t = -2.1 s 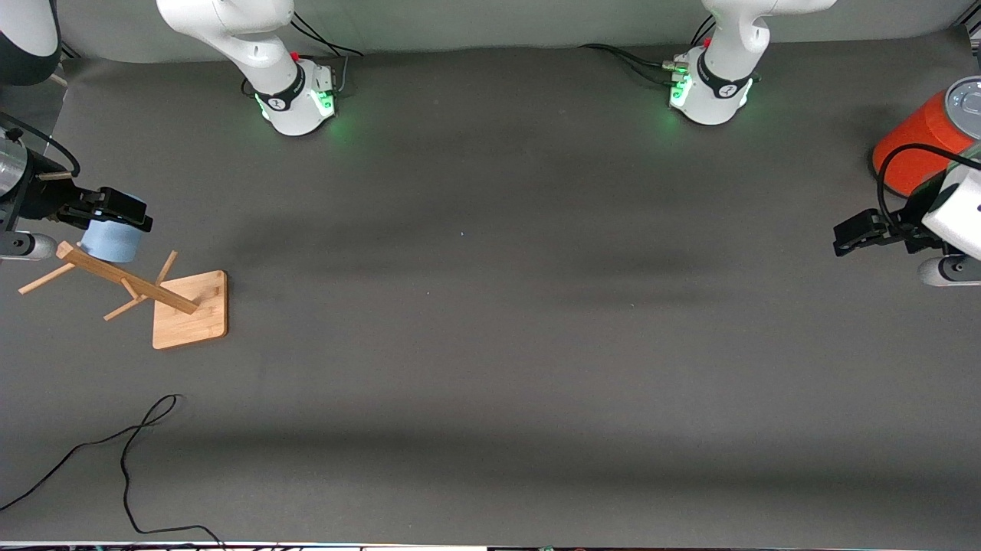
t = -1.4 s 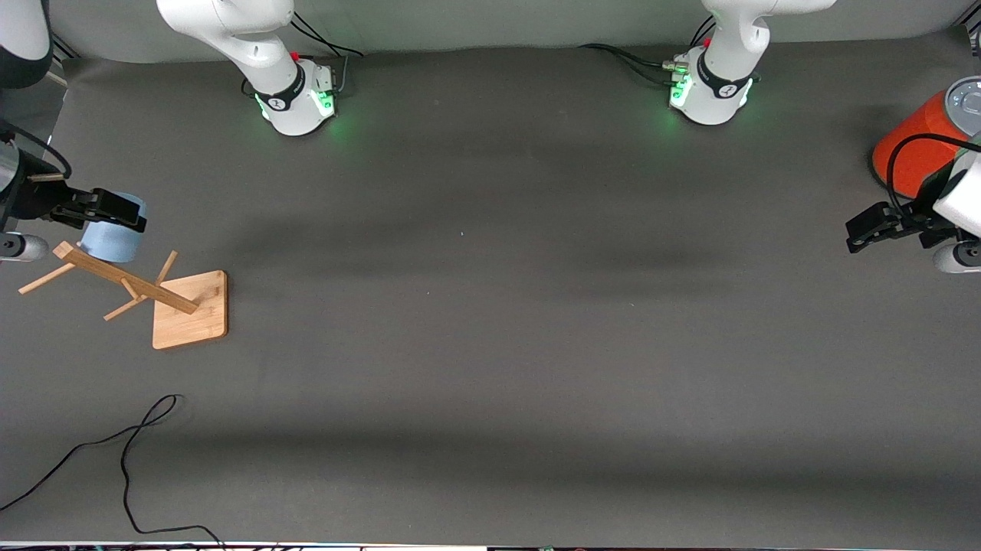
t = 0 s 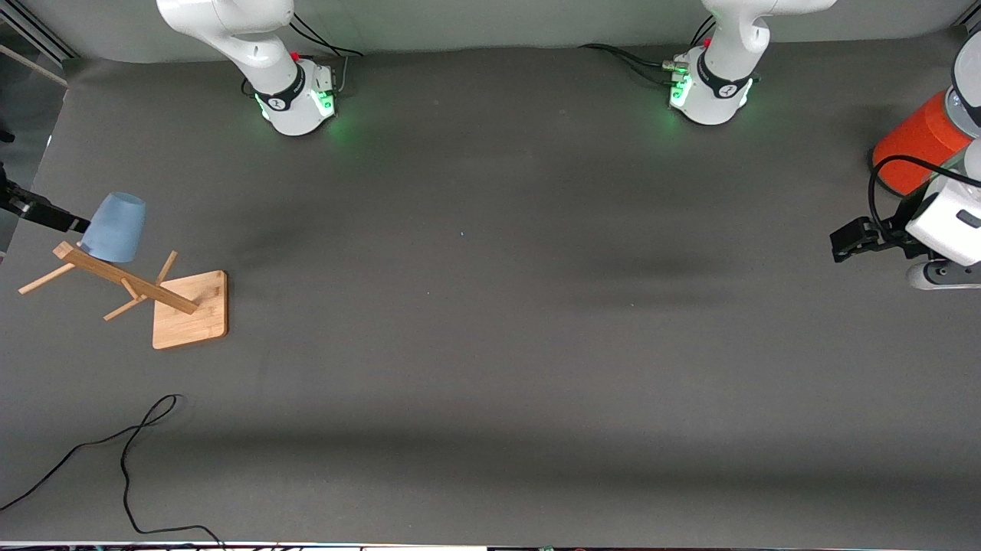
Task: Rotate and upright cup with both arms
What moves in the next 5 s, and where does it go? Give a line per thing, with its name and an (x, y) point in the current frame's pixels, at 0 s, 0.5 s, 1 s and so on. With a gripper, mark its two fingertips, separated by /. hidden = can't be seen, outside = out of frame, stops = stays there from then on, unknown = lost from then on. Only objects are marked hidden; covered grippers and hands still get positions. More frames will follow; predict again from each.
light blue cup: (115, 227) (115, 227) (115, 227) (115, 225) (119, 210) (148, 179) (242, 161) (381, 172) (506, 220) (558, 246) (559, 253)
robot's right gripper: (44, 204)/(85, 226) (81, 222)/(117, 243) (97, 224)/(133, 244) (103, 226)/(132, 243) (105, 213)/(134, 230) (122, 174)/(151, 196) (229, 151)/(253, 180) (376, 159)/(393, 196) (498, 206)/(507, 242) (547, 232)/(552, 264) (549, 241)/(552, 271)

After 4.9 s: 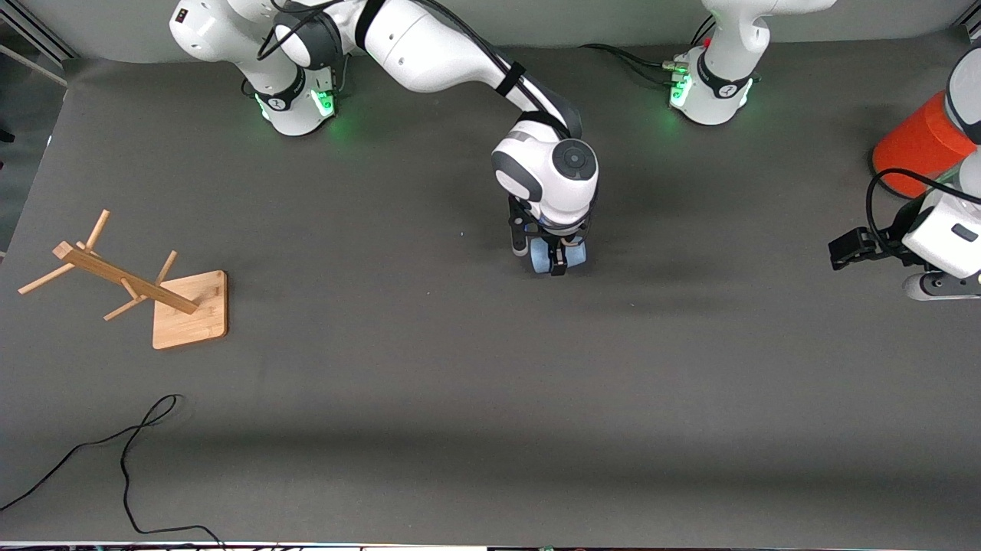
light blue cup: (558, 253) (566, 257) (567, 260) (567, 263) (567, 265) (567, 265) (567, 265) (567, 265) (567, 265) (566, 265) (561, 277)
robot's left gripper: (837, 264)/(901, 261) (835, 266)/(899, 262) (835, 267)/(899, 263) (844, 267)/(910, 264) (772, 252)/(835, 247) (571, 241)/(627, 230) (494, 240)/(539, 234) (516, 264)/(548, 270) (544, 259)/(568, 271) (569, 264)/(575, 268) (586, 284)/(590, 285)
robot's right gripper: (549, 240)/(552, 270) (549, 239)/(552, 275) (551, 240)/(555, 275) (539, 206)/(546, 247) (387, 201)/(410, 250) (210, 216)/(248, 257) (107, 228)/(149, 256) (77, 235)/(128, 246) (79, 244)/(134, 248) stops

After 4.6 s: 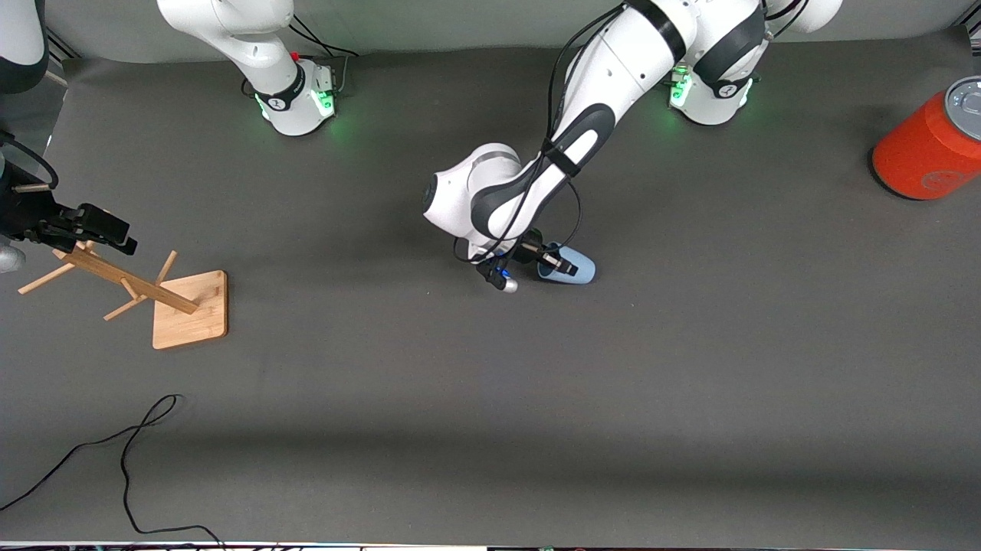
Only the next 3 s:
light blue cup: (566, 265) (558, 282) (551, 299) (539, 314) (527, 323) stops
robot's left gripper: (572, 269)/(575, 270) (592, 287)/(596, 287) (597, 309)/(602, 307) (551, 303)/(554, 301) (535, 319)/(538, 316) (536, 331)/(558, 311) (647, 307)/(695, 280)

